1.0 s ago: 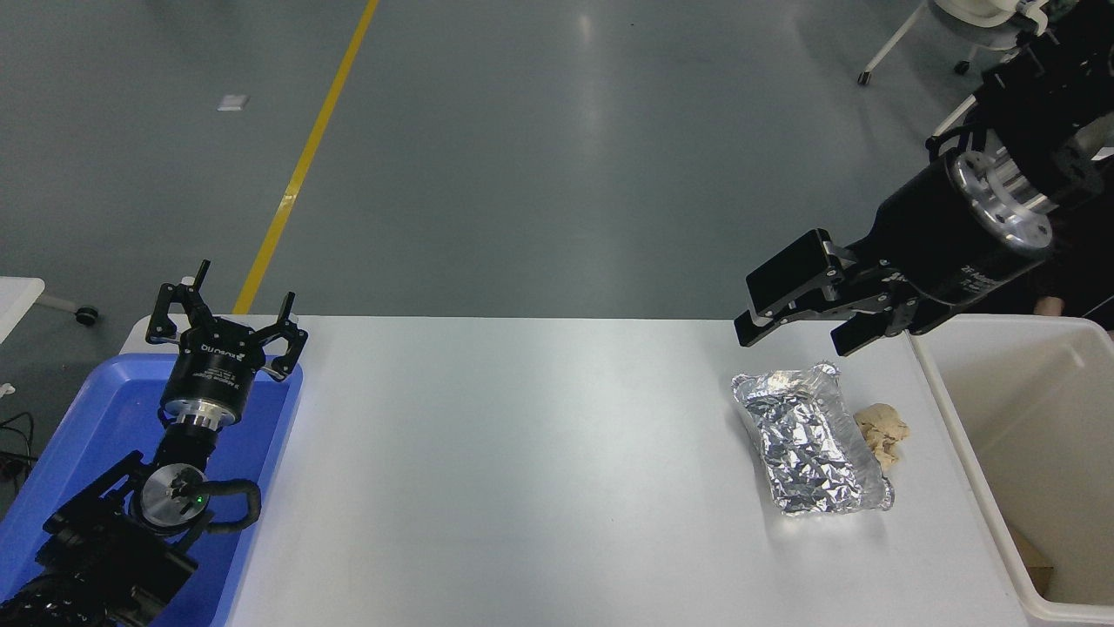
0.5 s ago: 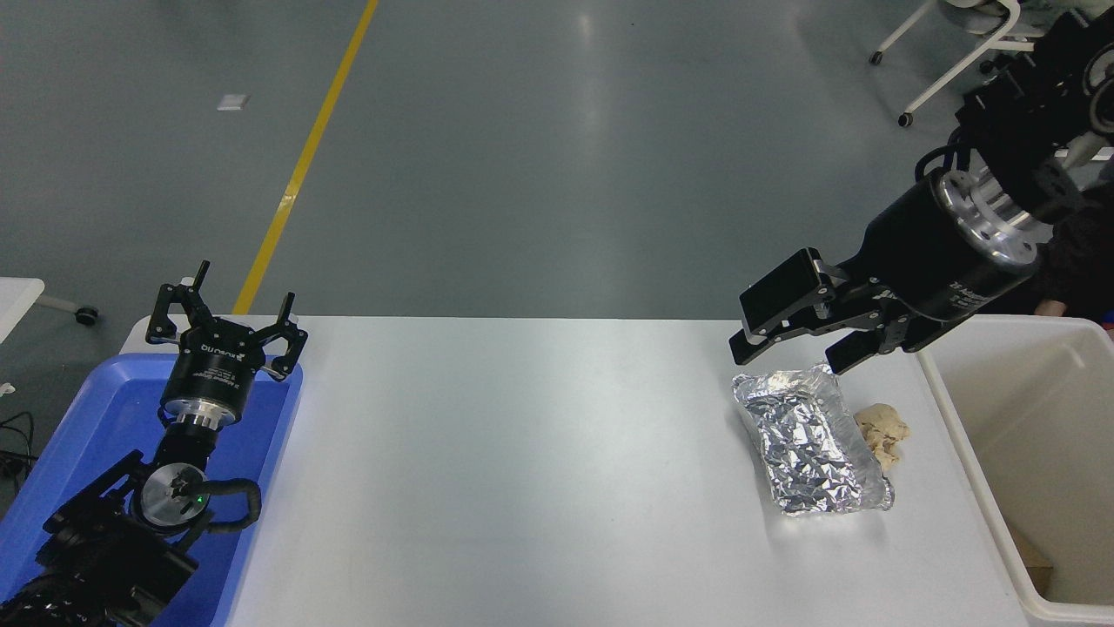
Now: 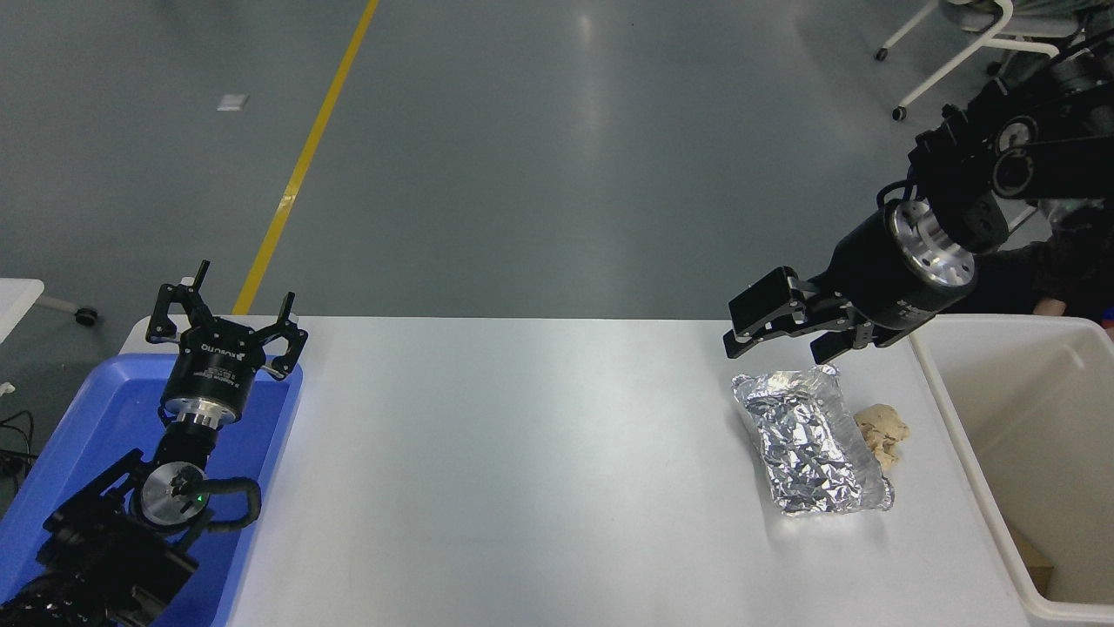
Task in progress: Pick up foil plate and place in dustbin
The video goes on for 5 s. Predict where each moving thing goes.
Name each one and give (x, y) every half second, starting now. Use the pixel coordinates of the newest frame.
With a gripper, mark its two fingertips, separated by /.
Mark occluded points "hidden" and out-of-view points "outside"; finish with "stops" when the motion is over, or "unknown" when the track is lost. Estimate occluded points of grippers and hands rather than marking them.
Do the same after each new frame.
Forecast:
silver foil plate: (809, 442) (809, 442) (809, 442) (809, 442) (809, 442) (809, 442) (805, 442) (799, 426) (787, 356) (771, 246) (814, 195)
robot's right gripper: (734, 347)/(815, 354) (808, 367)/(878, 364) (858, 421)/(928, 417) (851, 459)/(920, 459) (854, 453)/(917, 455) (859, 453)/(904, 454) (861, 458)/(877, 458) (863, 455)/(863, 455) (849, 393)/(849, 393) (854, 271)/(854, 271) (879, 228)/(879, 228)

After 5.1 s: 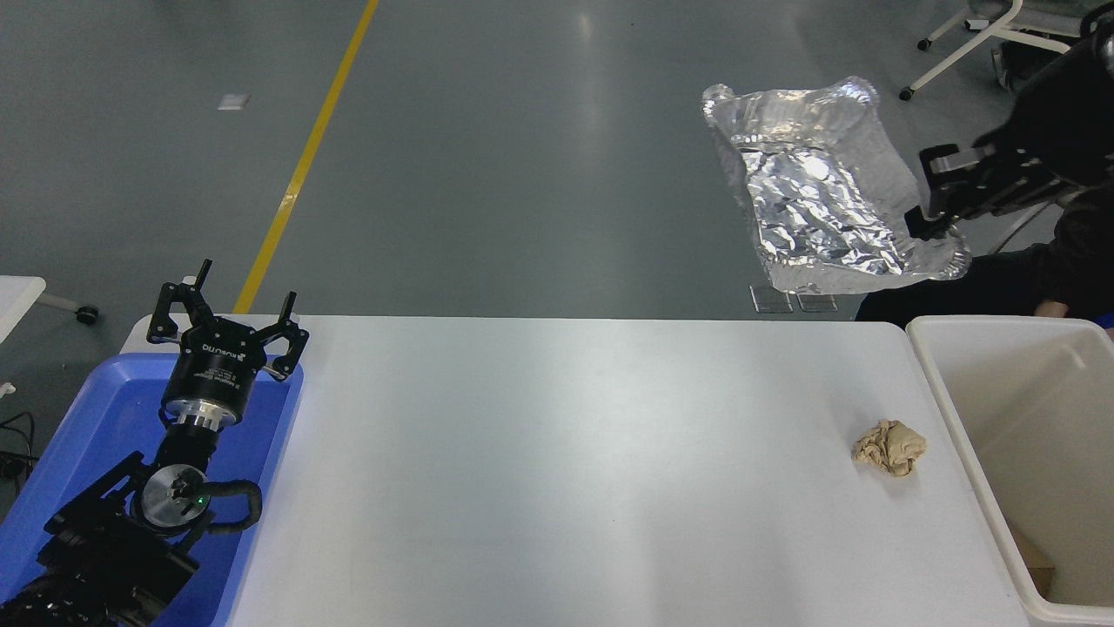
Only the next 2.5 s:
silver foil plate: (825, 188) (1044, 213) (1109, 305) (1093, 395) hidden hidden
robot's right gripper: (915, 223)/(915, 223) outside outside outside (1099, 459)/outside (1002, 357)/(1081, 392)

